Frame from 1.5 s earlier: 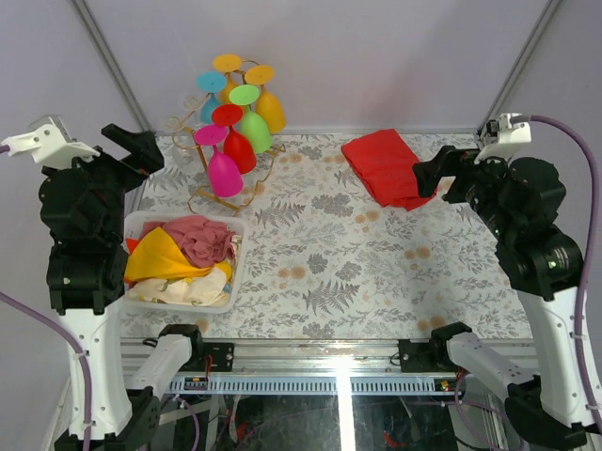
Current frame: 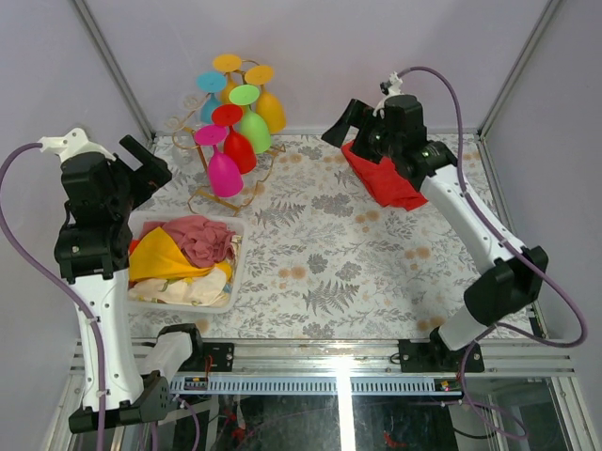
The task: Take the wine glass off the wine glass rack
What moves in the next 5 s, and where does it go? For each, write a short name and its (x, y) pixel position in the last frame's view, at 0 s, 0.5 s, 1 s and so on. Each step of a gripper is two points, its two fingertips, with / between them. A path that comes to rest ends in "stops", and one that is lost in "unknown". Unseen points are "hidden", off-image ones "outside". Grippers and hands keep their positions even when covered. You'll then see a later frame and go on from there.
robot's left gripper: (131, 185)/(164, 161) (130, 185)/(162, 161) (131, 186)/(162, 161) (135, 185)/(167, 161) (161, 181)/(189, 161) (181, 151)/(197, 133) (193, 134)/(204, 118) (189, 133)/(201, 118) (193, 134)/(203, 122) (197, 135)/(203, 127) (199, 136)/(204, 129)
robot's right gripper: (324, 136)/(350, 147) (309, 124)/(331, 138) (296, 98)/(313, 115) (290, 81)/(303, 100) (307, 121)/(326, 135) (323, 130)/(344, 141) (335, 143)/(359, 151) (337, 146)/(361, 153) stops

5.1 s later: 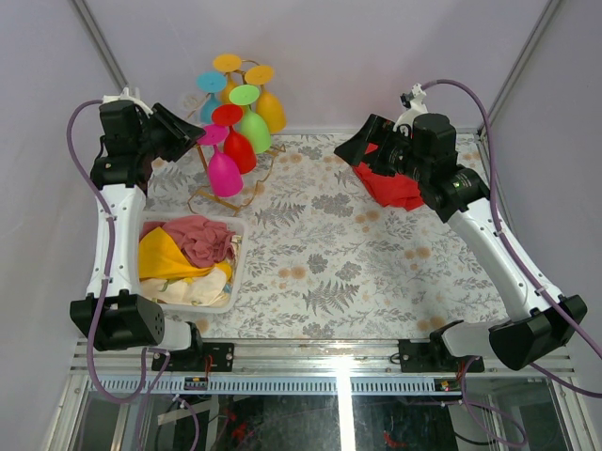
pink wine glass: (221, 164) (217, 164) (214, 163) (212, 161) (213, 156) (216, 153) (219, 152) (224, 153) (234, 160) (243, 166) (270, 195)
robot's left gripper: (199, 137)/(205, 130) (202, 136)/(206, 131) (205, 131)/(205, 131) (206, 131)/(206, 131) (206, 125)/(206, 125) (208, 123)/(208, 123) (210, 122)/(210, 122) (214, 122)/(214, 122) (226, 132)/(226, 132) (235, 137)/(235, 137) (264, 177)/(264, 177)
robot's right gripper: (336, 149)/(360, 157) (336, 150)/(360, 157) (335, 150)/(359, 158) (335, 150)/(359, 158) (335, 150)/(359, 158) (335, 150)/(359, 158) (335, 151)/(359, 159) (335, 151)/(359, 159) (335, 151)/(359, 159) (333, 155)/(357, 163) (318, 178)/(331, 181)

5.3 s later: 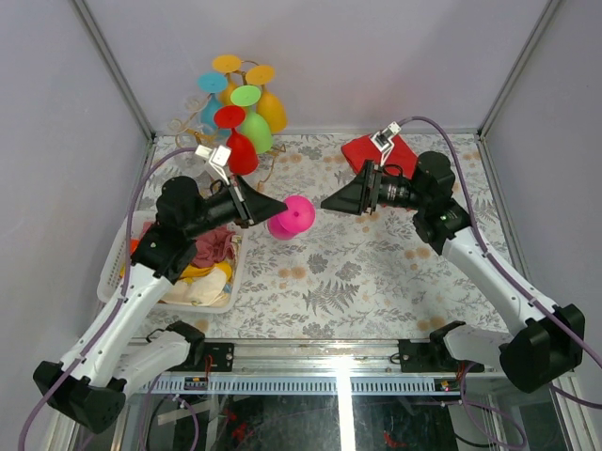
pink wine glass: (292, 217) (307, 221) (309, 220) (310, 217) (308, 212) (297, 213) (293, 216) (305, 224) (309, 230) (312, 234) (314, 239)
robot's left gripper: (290, 204)/(290, 204) (308, 208)/(308, 208) (309, 207)/(309, 207) (304, 210)/(307, 210) (311, 222)/(311, 222) (303, 231)/(303, 231) (297, 250)/(297, 250) (299, 268)/(299, 268) (299, 274)/(299, 274) (299, 281)/(299, 281) (297, 284)/(297, 284)
robot's right gripper: (321, 204)/(326, 202) (317, 222)/(321, 218) (315, 224)/(319, 221) (314, 215)/(314, 215) (314, 215)/(314, 215) (319, 206)/(331, 199) (352, 184)/(381, 180) (348, 189)/(358, 196) (349, 196)/(355, 198) (346, 202)/(350, 202) (338, 205)/(340, 202)

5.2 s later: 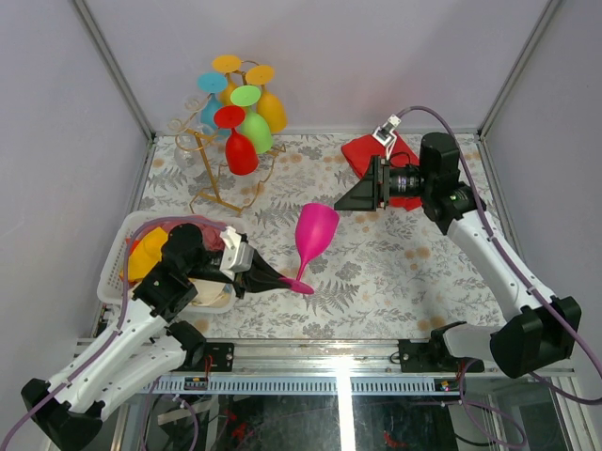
pink wine glass: (314, 241) (319, 244) (322, 244) (325, 240) (335, 234) (351, 230) (355, 230) (348, 230) (343, 223) (339, 217) (339, 216)
robot's left gripper: (296, 287)/(296, 287) (298, 289)/(298, 289) (297, 286)/(297, 289) (298, 268)/(295, 297) (295, 256)/(295, 297) (283, 236)/(297, 267) (262, 220)/(285, 232) (244, 222)/(268, 221) (239, 222)/(264, 219) (239, 219)/(265, 214) (247, 191)/(277, 189)
robot's right gripper: (334, 206)/(338, 204) (322, 221)/(322, 219) (326, 224)/(326, 224) (327, 223)/(327, 223) (333, 221)/(333, 221) (346, 217)/(346, 217) (348, 217)/(348, 217) (332, 224)/(332, 224) (326, 215)/(326, 215) (317, 217)/(339, 206) (326, 197)/(358, 182)

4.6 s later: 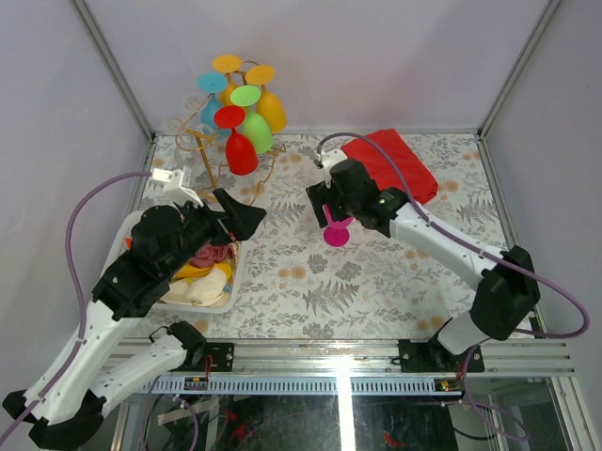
robot's left gripper: (240, 214)/(268, 210) (244, 171)/(276, 168) (202, 138)/(231, 125) (207, 126)/(228, 111) (212, 120)/(229, 105) (219, 121)/(231, 109) (211, 109)/(224, 98) (212, 118)/(226, 107) (217, 118)/(228, 110) (222, 119)/(230, 112) (227, 117)/(230, 115)
robot's right gripper: (317, 213)/(343, 201) (335, 201)/(367, 185) (340, 203)/(373, 189) (347, 203)/(380, 189) (353, 206)/(387, 193) (352, 209)/(386, 196) (350, 210)/(384, 197) (348, 211)/(381, 199) stops

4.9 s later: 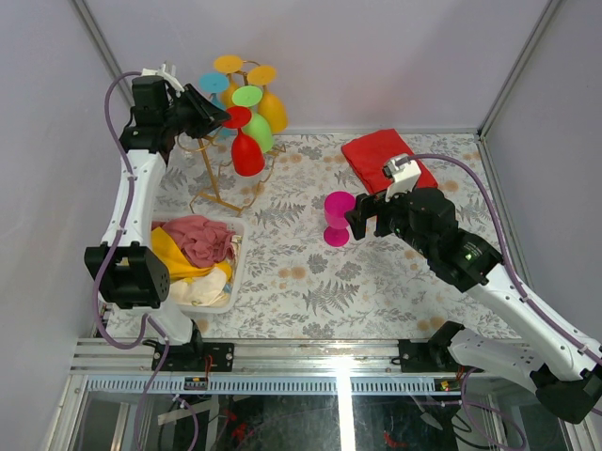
red wine glass: (245, 144) (242, 143) (240, 142) (244, 143) (253, 154) (272, 203) (279, 229) (277, 232) (280, 233) (282, 235) (285, 230)
robot's left gripper: (227, 118)/(230, 115) (227, 114)/(227, 113) (234, 116)/(234, 116) (235, 111)/(235, 111) (253, 129)/(253, 129) (281, 193)/(281, 193) (273, 223)/(273, 223) (272, 226)/(272, 226) (276, 227)/(276, 227) (276, 226)/(276, 226) (278, 225)/(282, 229)
robot's right gripper: (345, 213)/(378, 200) (345, 213)/(378, 200) (345, 213)/(378, 201) (345, 213)/(378, 201) (338, 215)/(370, 202) (336, 212)/(364, 196) (316, 223)/(336, 208) (299, 230)/(313, 221) (292, 233)/(297, 228) (287, 230)/(287, 230) (291, 227)/(291, 227)

